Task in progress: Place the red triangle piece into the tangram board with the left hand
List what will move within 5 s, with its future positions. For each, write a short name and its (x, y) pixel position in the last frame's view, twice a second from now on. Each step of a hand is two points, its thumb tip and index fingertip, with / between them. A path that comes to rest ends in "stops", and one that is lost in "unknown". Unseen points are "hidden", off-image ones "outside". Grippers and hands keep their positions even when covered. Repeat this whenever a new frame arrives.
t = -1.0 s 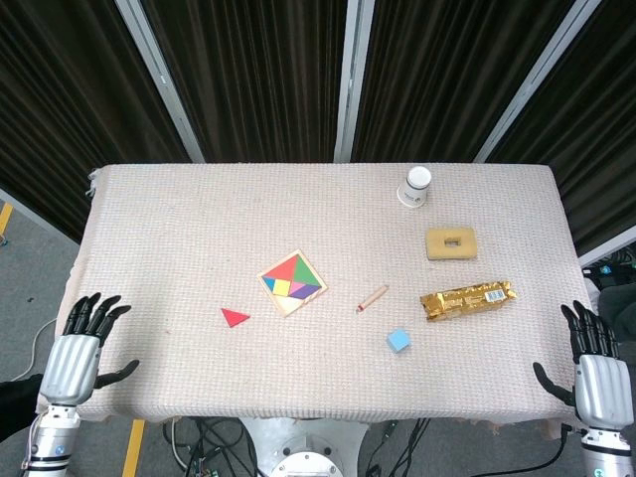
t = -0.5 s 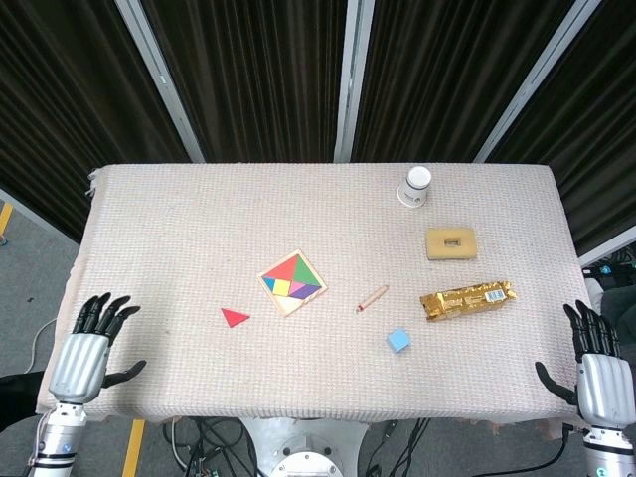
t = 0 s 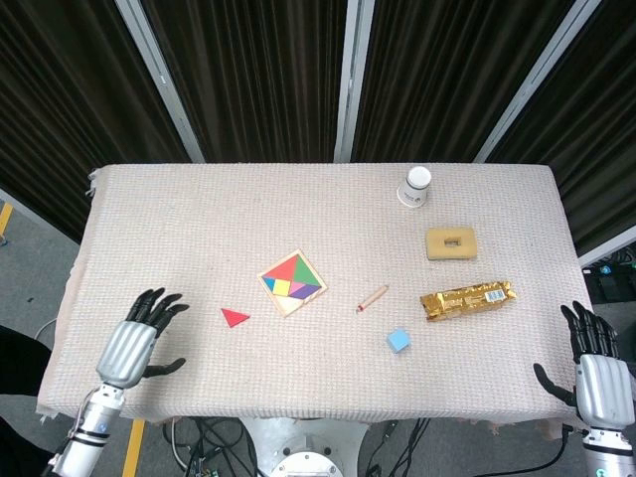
red triangle piece: (235, 317) (235, 317) (235, 317) (235, 317) (235, 317) (235, 317) (235, 317) (235, 316) (235, 316) (238, 313) (262, 304)
left robot hand: (185, 360)/(189, 306) (222, 342)/(232, 291) (236, 337)/(247, 291) (238, 336)/(250, 293) (238, 332)/(248, 297) (237, 329)/(244, 300) (234, 329)/(241, 301) (235, 328)/(241, 305) (236, 328)/(239, 309) (239, 325)/(242, 306) (263, 316)/(267, 298)
right robot hand: (535, 365)/(561, 306) (532, 366)/(558, 307) (538, 367)/(565, 309) (541, 368)/(569, 310) (541, 368)/(570, 310) (541, 368)/(570, 311) (541, 368)/(568, 310) (541, 368)/(568, 311) (541, 368)/(568, 311) (541, 368)/(570, 311) (547, 367)/(576, 311)

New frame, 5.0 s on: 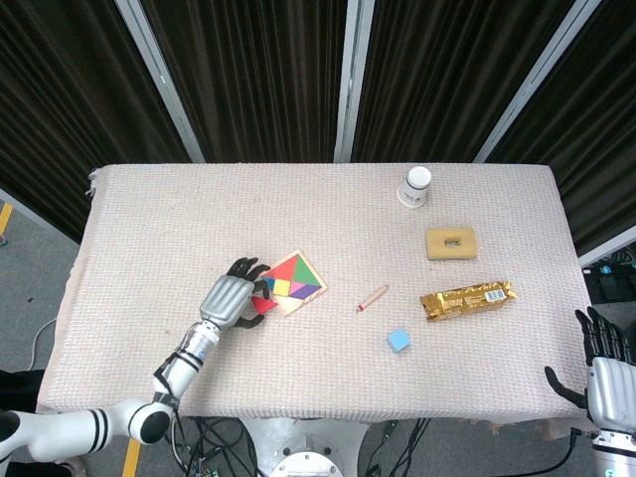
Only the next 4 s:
red triangle piece: (262, 304) (288, 304) stops
left robot hand: (263, 316)/(267, 298) (290, 315)/(294, 298) (291, 310)/(293, 293) (289, 310)/(295, 287) (283, 306)/(291, 278) (279, 310)/(284, 290) (280, 311)/(285, 294) (270, 310)/(274, 291) (232, 302)/(237, 272)
right robot hand: (547, 367)/(576, 311) (558, 369)/(592, 313) stops

